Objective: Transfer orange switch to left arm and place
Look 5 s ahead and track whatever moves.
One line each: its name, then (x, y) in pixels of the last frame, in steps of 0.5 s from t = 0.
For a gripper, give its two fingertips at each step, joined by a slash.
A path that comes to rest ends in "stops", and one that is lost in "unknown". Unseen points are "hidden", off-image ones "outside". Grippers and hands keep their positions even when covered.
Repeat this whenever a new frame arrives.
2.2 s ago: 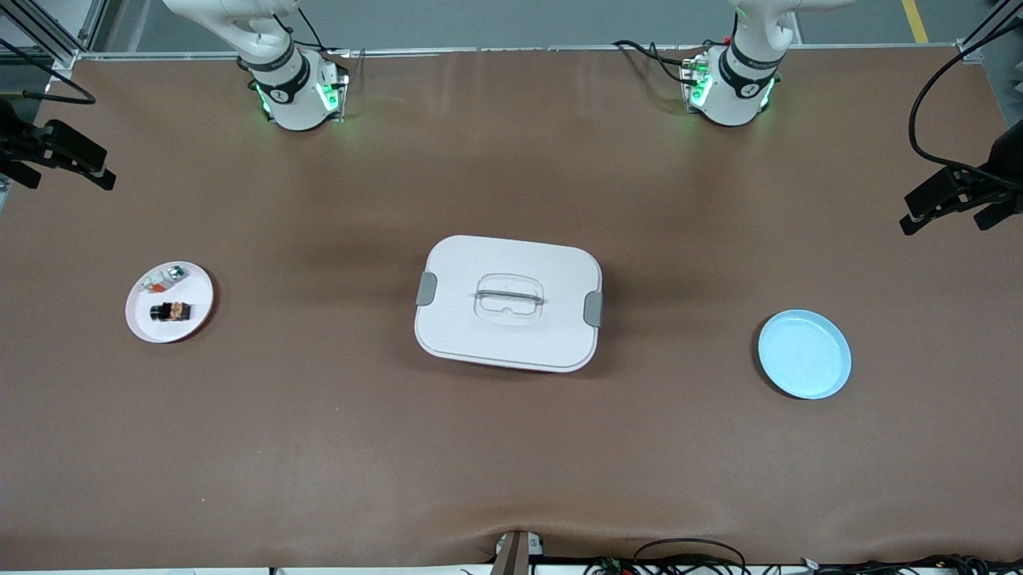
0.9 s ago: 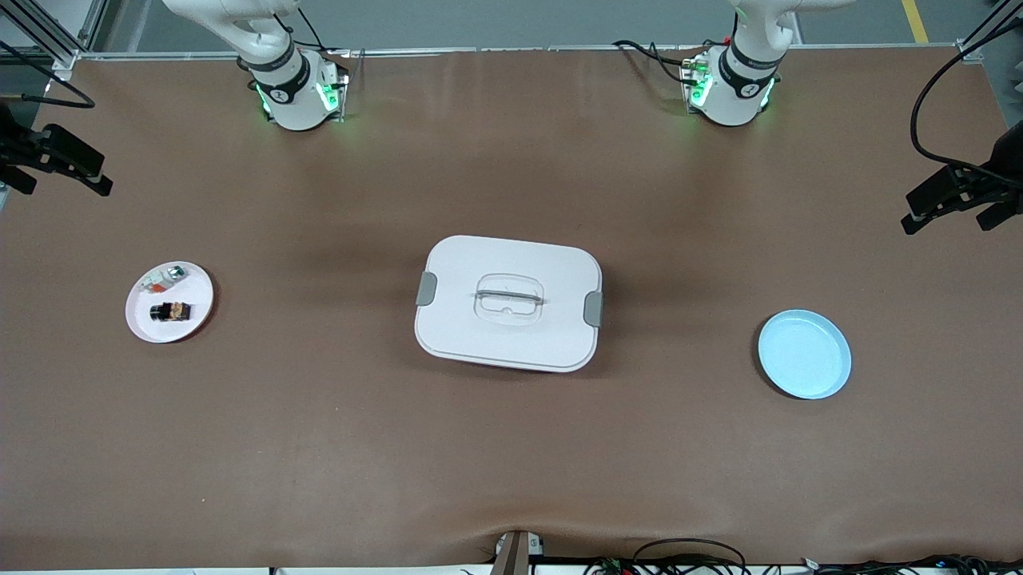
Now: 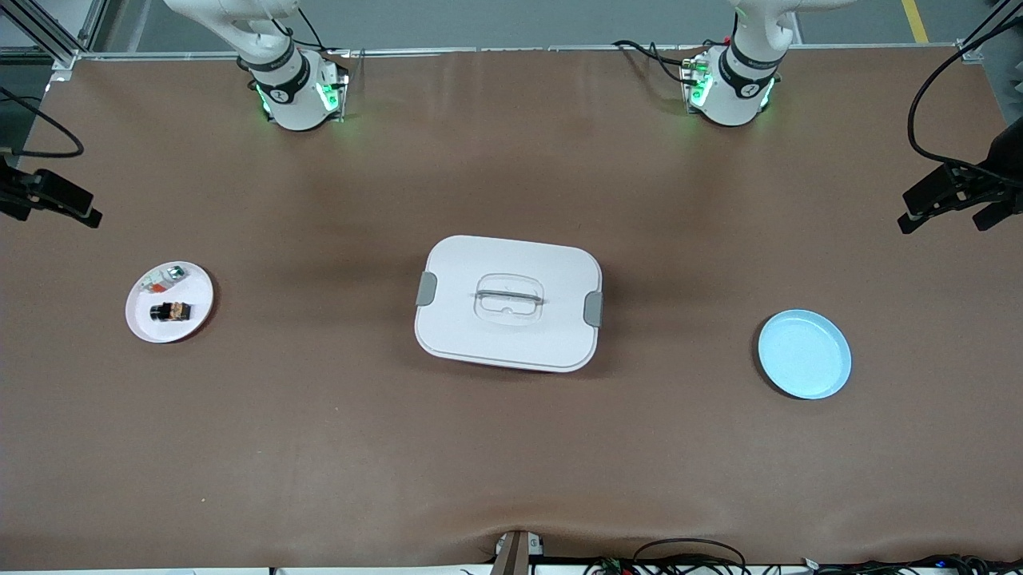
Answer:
orange and black switch: (171, 311) (171, 311) (171, 311) (171, 311) (171, 311) (171, 311) (171, 311) (171, 311) (171, 311) (165, 301) (183, 283)
robot's left gripper: (904, 228)/(974, 225) (907, 227)/(977, 225) (907, 227)/(977, 225) (907, 227)/(977, 225) (908, 227)/(978, 224) (908, 227)/(978, 224) (907, 227)/(977, 225) (909, 227)/(979, 224) (909, 227)/(979, 224) (909, 227)/(979, 224) (882, 222)/(943, 225)
robot's right gripper: (32, 216)/(97, 222) (61, 248)/(122, 255) (64, 274)/(119, 278) (89, 298)/(139, 296) (116, 313)/(163, 309) (136, 319)/(179, 315) (141, 316)/(183, 312) (148, 313)/(189, 309) (155, 312)/(189, 308) (147, 302)/(178, 299) (158, 274)/(192, 279)

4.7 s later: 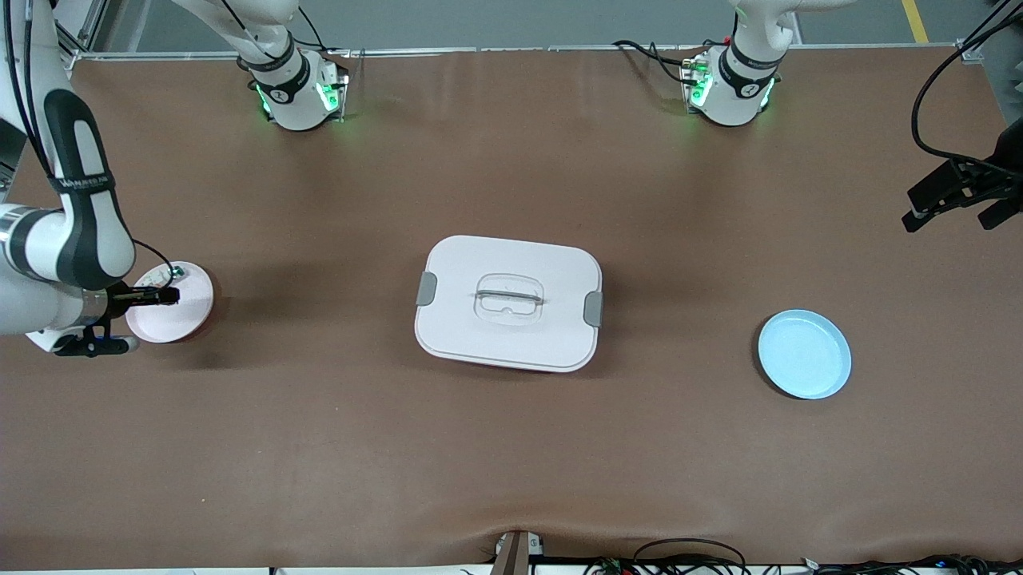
orange and black switch: (161, 295) (193, 276) (246, 265) (319, 259) (391, 264) (448, 280) (483, 298) (500, 305) (513, 304) (526, 304) (531, 303)
robot's left gripper: (908, 227)/(978, 224) (863, 217)/(918, 224) (807, 222)/(841, 237) (706, 225)/(734, 246) (609, 237)/(645, 256) (556, 252)/(593, 269) (521, 265)/(559, 279) (505, 277)/(544, 291) (499, 286)/(539, 303) (499, 288)/(539, 306) (504, 294)/(536, 311)
robot's right gripper: (141, 295)/(174, 293) (173, 265)/(205, 274) (233, 252)/(258, 272) (314, 242)/(336, 271) (388, 238)/(406, 273) (450, 252)/(462, 293) (487, 277)/(493, 320) (505, 278)/(509, 322) (528, 268)/(531, 312) (535, 276)/(538, 320) (535, 277)/(537, 321)

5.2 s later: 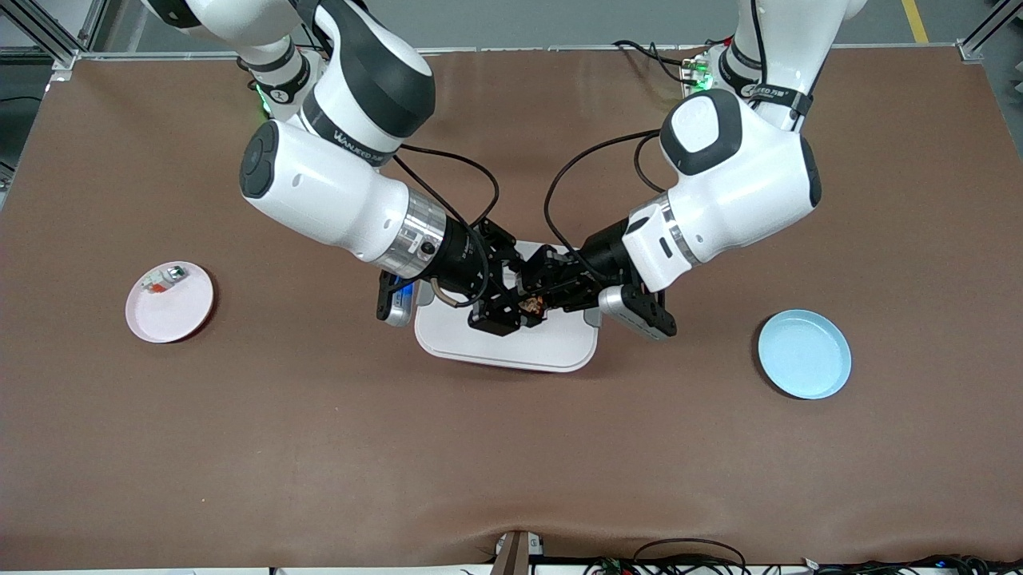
orange and black switch: (531, 303) (531, 303) (543, 300) (554, 297) (633, 267) (712, 237) (775, 222) (811, 228) (846, 231) (858, 248) (866, 269)
robot's left gripper: (507, 299)/(525, 309) (508, 300)/(523, 308) (510, 302)/(525, 311) (533, 288)/(547, 297) (615, 252)/(629, 263) (699, 217)/(715, 227) (757, 208)/(778, 217) (793, 217)/(816, 222) (818, 223)/(842, 222) (848, 244)/(865, 231) (872, 290)/(876, 270)
robot's right gripper: (535, 277)/(538, 321) (535, 277)/(537, 321) (493, 286)/(493, 347) (392, 277)/(410, 331) (304, 266)/(342, 304) (172, 251)/(223, 271) (82, 257)/(141, 259) (58, 261)/(119, 264) outside/(58, 238) outside/(55, 230) (5, 228)/(73, 230)

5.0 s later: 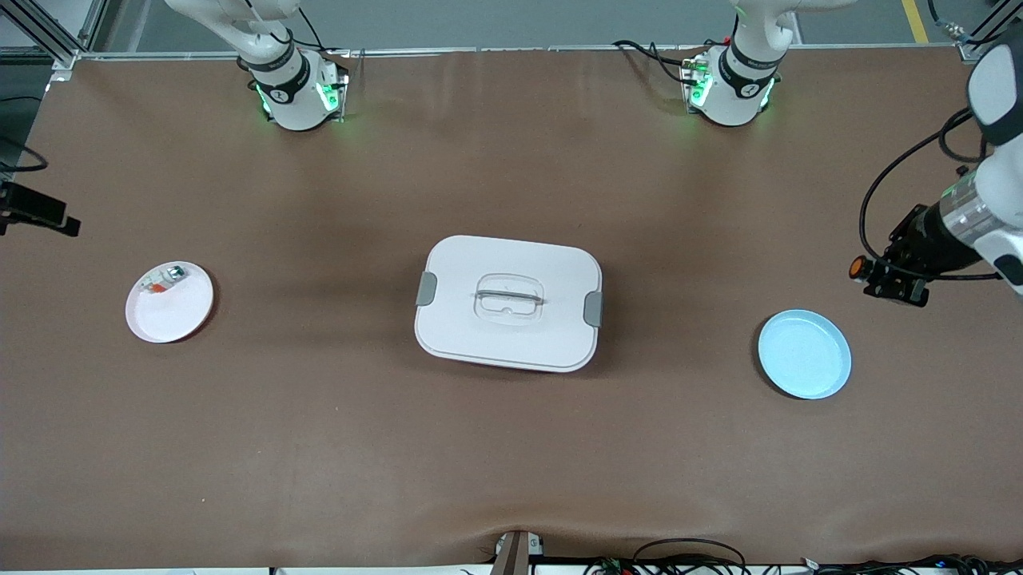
orange and black switch: (866, 270) (862, 295) (837, 328) (827, 340) (819, 346) stops
robot's left gripper: (871, 292)/(875, 272) (869, 313)/(870, 295) (840, 344)/(840, 327) (817, 364)/(817, 348) (817, 364)/(817, 348) (814, 362)/(814, 346) (812, 357)/(812, 342) (813, 357)/(813, 342) (819, 372)/(818, 341) (822, 382)/(824, 340) (806, 373)/(837, 347)
robot's right gripper: (8, 228)/(75, 229) (29, 205)/(97, 206) (12, 203)/(80, 207) (9, 202)/(78, 206) outside/(62, 198) outside/(65, 196) outside/(55, 191) stops

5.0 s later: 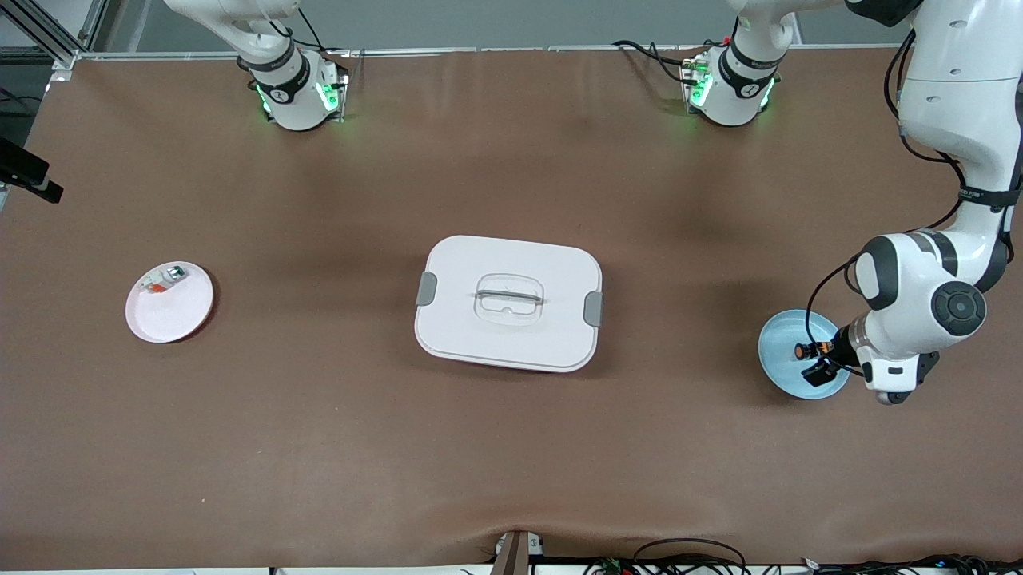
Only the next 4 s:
robot's left gripper: (808, 374)/(835, 345) (810, 370)/(854, 360) (842, 365)/(892, 359) (876, 339)/(934, 332) (882, 307)/(946, 303) (870, 288)/(938, 286) (888, 254)/(960, 251) (895, 222)/(967, 219) (885, 218)/(956, 216)
robot's right gripper: outside/(58, 196) outside/(56, 199) outside/(56, 200) outside/(55, 200) outside/(53, 202) outside/(45, 204) outside/(39, 205) stops

